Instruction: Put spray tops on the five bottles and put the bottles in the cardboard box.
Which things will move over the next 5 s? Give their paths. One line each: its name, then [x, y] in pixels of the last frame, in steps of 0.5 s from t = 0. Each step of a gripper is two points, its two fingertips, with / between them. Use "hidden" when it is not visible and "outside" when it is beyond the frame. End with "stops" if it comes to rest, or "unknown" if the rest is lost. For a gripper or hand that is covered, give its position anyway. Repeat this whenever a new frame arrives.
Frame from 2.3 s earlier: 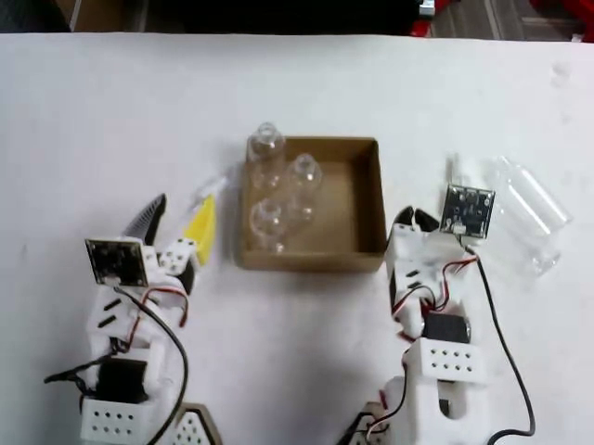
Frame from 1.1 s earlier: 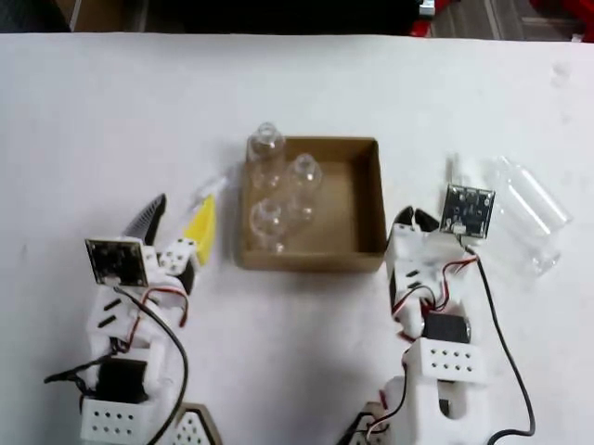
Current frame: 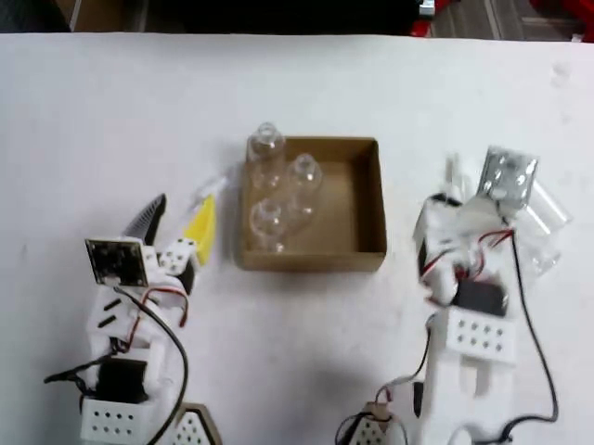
clear plastic bottle: [527, 194] hidden [527, 194] [527, 194] [526, 194] [523, 194] hidden [548, 130] [514, 146] [458, 172] [417, 186]
right gripper: [443, 194]/[449, 197] [497, 172]/[520, 174] [509, 175]/[540, 167] [500, 183]/[530, 166] [493, 185]/[517, 167] [498, 178]/[512, 167] [525, 141]/[540, 132] [558, 94]/[575, 93] [533, 90]/[551, 91] [473, 112]/[491, 113] [427, 122]/[446, 122]

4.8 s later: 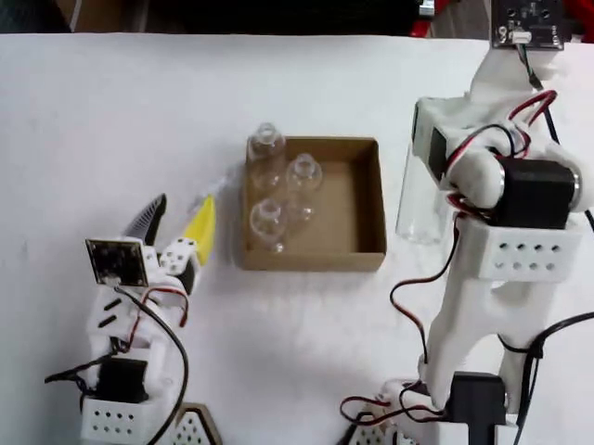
clear plastic bottle: [424, 188] [405, 182] [386, 176] [381, 156] [378, 148] [370, 148] [361, 150] [356, 153] [355, 154] [355, 154] [357, 161]
right gripper: [436, 125]/[455, 125] [412, 117]/[432, 118] [388, 109]/[409, 110] [385, 95]/[406, 95] [384, 90]/[404, 91] [373, 94]/[392, 95] [360, 100]/[379, 101] [352, 109]/[370, 108] [350, 110]/[368, 109] [350, 110]/[368, 109] [349, 113]/[381, 109]

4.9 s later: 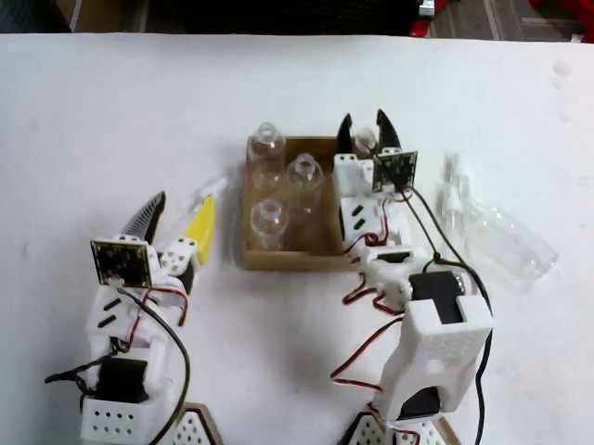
right gripper: [349, 113]/[380, 109] [351, 112]/[385, 108] [396, 91]/[456, 104] [433, 148]/[474, 159] [471, 205]/[492, 214] [468, 243]/[486, 252] [456, 277]/[474, 285] [444, 311]/[461, 319] [442, 311]/[459, 320] stops

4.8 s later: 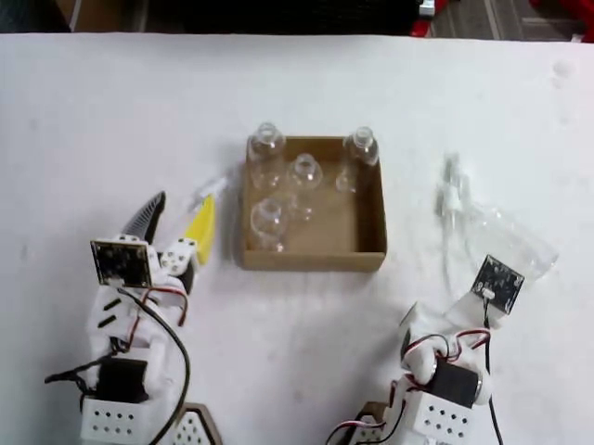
right gripper: [438, 312]/[456, 321] [438, 306]/[456, 314] [443, 269]/[462, 280] [475, 236]/[492, 248] [496, 249]/[518, 262] [506, 257]/[538, 269] [484, 249]/[533, 246] [481, 241]/[519, 223] [475, 234]/[506, 215] [470, 227]/[494, 206] [474, 212]/[493, 192]

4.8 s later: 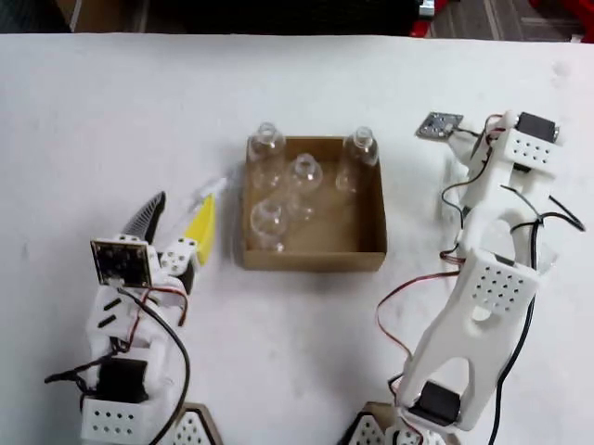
clear plastic bottle: [510, 241] hidden hidden hidden hidden hidden hidden hidden [363, 228] stops
right gripper: [466, 222]/[486, 200] [486, 196]/[504, 178] [506, 170]/[522, 157] [510, 151]/[525, 142] [453, 164]/[470, 160] [403, 177]/[422, 175] [387, 184]/[407, 182] [372, 192]/[392, 189] [364, 200]/[386, 197] [366, 205]/[388, 202] [366, 207]/[391, 203]

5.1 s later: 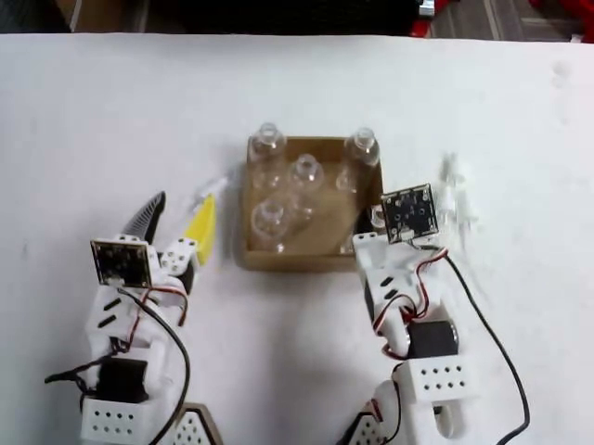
left gripper: [163, 191]/[211, 194] [163, 191]/[211, 194] [163, 191]/[211, 194] [163, 191]/[211, 194] [163, 191]/[211, 194] [136, 174]/[191, 180] [81, 197]/[136, 206] [72, 228]/[123, 242] [115, 201]/[172, 213] [171, 182]/[225, 187] [187, 177]/[239, 178]
right gripper: [366, 208]/[392, 203] [370, 205]/[418, 197] [370, 210]/[423, 198] [444, 227]/[451, 230] [450, 221]/[458, 223] stops

